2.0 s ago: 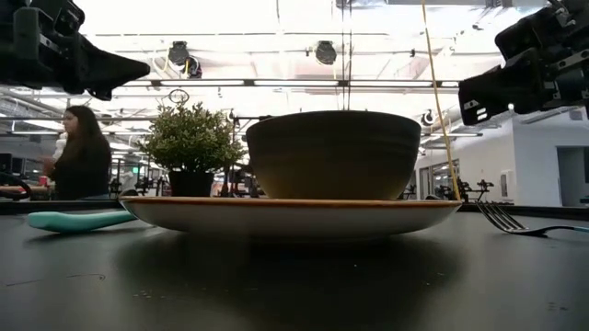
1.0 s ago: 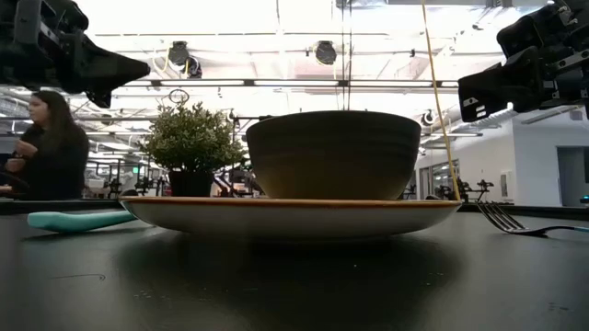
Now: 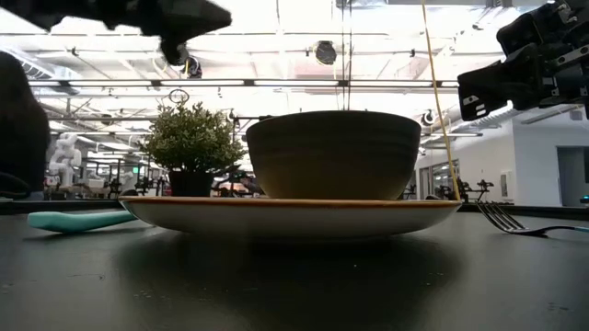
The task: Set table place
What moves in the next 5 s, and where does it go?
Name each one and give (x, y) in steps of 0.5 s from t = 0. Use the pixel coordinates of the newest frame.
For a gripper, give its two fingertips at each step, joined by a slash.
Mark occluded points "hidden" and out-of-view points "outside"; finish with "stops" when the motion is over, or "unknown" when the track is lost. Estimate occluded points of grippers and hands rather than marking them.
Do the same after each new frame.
gray ribbed bowl: (333, 158) (333, 158) (333, 158) (333, 158) (333, 158) (333, 158) (332, 158) (320, 154) (302, 148) (294, 150) (287, 153)
left gripper: (230, 15)/(230, 23) (276, 41)/(270, 72) (278, 76)/(263, 98) (281, 110)/(256, 124) (283, 140)/(251, 146) (285, 149)/(256, 155) (281, 153)/(260, 159) (270, 152)/(260, 156) (258, 152)/(251, 155) (254, 153)/(247, 156) (252, 155)/(245, 159)

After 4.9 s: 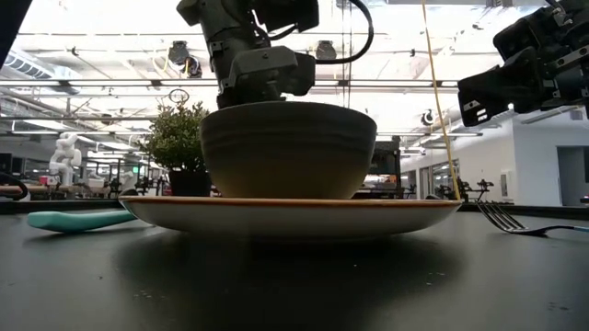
left gripper: (252, 154)/(245, 157) (251, 161)/(244, 165) (264, 149)/(238, 153) (267, 127)/(255, 125) (269, 105)/(271, 97) (260, 57)/(263, 51) (234, 28)/(237, 24) (207, 22)/(210, 19) (194, 25)/(195, 25) (181, 28)/(181, 32) (169, 54)/(168, 59)

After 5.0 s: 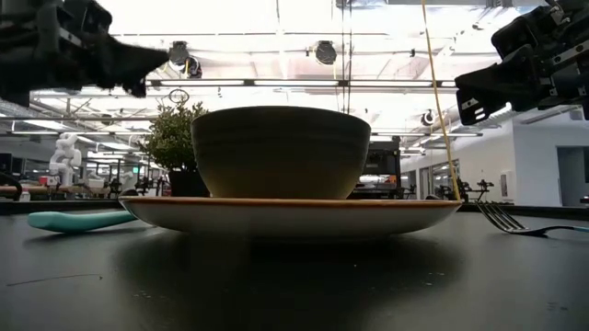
left gripper: (169, 54)/(168, 59) (169, 88)/(168, 93) (169, 88)/(168, 93) (169, 88)/(168, 93) (170, 88)/(169, 93) (171, 89)/(171, 94) (173, 88)/(172, 92) (173, 87)/(172, 92) (173, 87)/(172, 92) (176, 92)/(175, 97) (177, 97)/(176, 103)
right gripper: (455, 79)/(456, 85) (455, 77)/(456, 83) (455, 76)/(456, 82) (452, 67)/(453, 72) (445, 45)/(450, 44) (455, 47)/(472, 22) (467, 105)/(469, 78) (475, 94)/(468, 52) (469, 25)/(494, 2) (477, 86)/(527, 89) (491, 113)/(562, 127)

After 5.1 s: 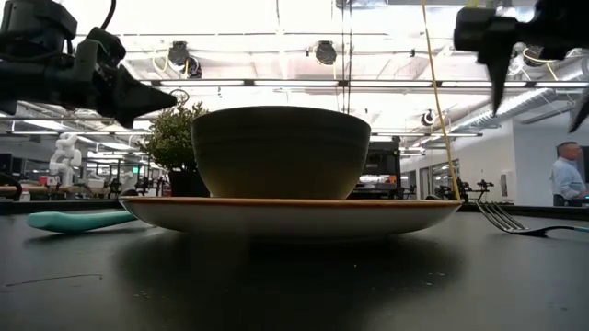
fork with teal handle: (558, 227) (558, 227) (558, 227) (558, 227) (558, 227) (558, 227) (558, 227) (558, 227) (554, 227) (546, 223) (537, 204)
left gripper: (178, 98)/(176, 104) (176, 103)/(175, 109) (176, 104)/(175, 109) (176, 102)/(175, 108) (177, 100)/(176, 105) (177, 100)/(176, 105) (177, 104)/(175, 109) (176, 108)/(174, 113) stops
right gripper: (494, 115)/(570, 131) (510, 155)/(586, 156) (496, 125)/(580, 140) (518, 132)/(582, 150) (551, 153)/(586, 168) (573, 174)/(587, 187) (578, 194)/(587, 207) (584, 215)/(587, 226) (587, 231)/(587, 240) (566, 232)/(576, 236) (544, 212)/(558, 215)

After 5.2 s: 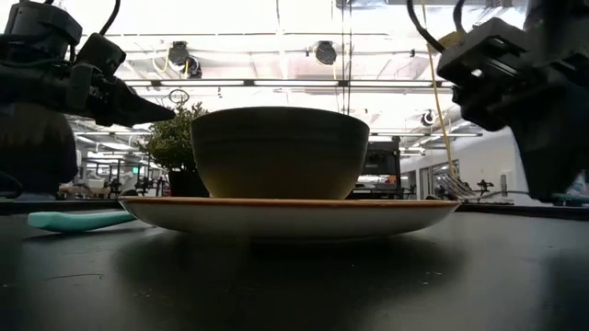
fork with teal handle: (533, 194) (519, 159) (506, 123) (488, 97) (453, 109) (425, 129) (403, 154) (389, 171) (381, 183) (374, 196) (370, 197)
right gripper: (538, 200)/(551, 202) (512, 165)/(524, 168) (486, 130)/(497, 134) (459, 104)/(469, 108) (430, 113)/(439, 118) (408, 132)/(418, 136) (388, 155)/(398, 159) (375, 171)/(384, 176) (368, 185)/(377, 188) (362, 198)/(370, 200) (357, 197)/(365, 200)

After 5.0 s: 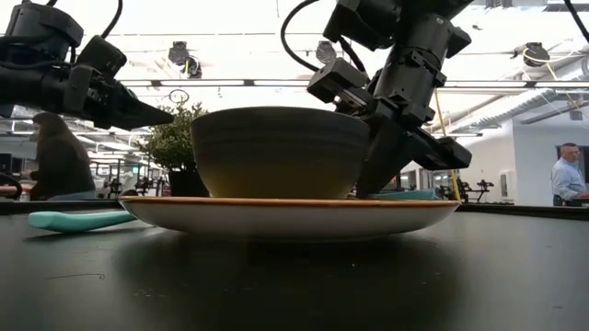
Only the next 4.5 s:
left gripper: (174, 117)/(172, 121) (174, 117)/(172, 121) (174, 117)/(172, 121) (174, 117)/(172, 121) (173, 117)/(172, 122) (173, 118)/(171, 122) (174, 117)/(172, 122) (176, 111)/(174, 115) (178, 101)/(176, 105) (179, 92)/(178, 97)
right gripper: (357, 197)/(365, 200) (343, 206)/(352, 210) (343, 206)/(352, 210) (342, 211)/(361, 216) (354, 205)/(373, 213) (363, 190)/(378, 200) (364, 118)/(373, 125) outside outside (435, 20)/(438, 24)

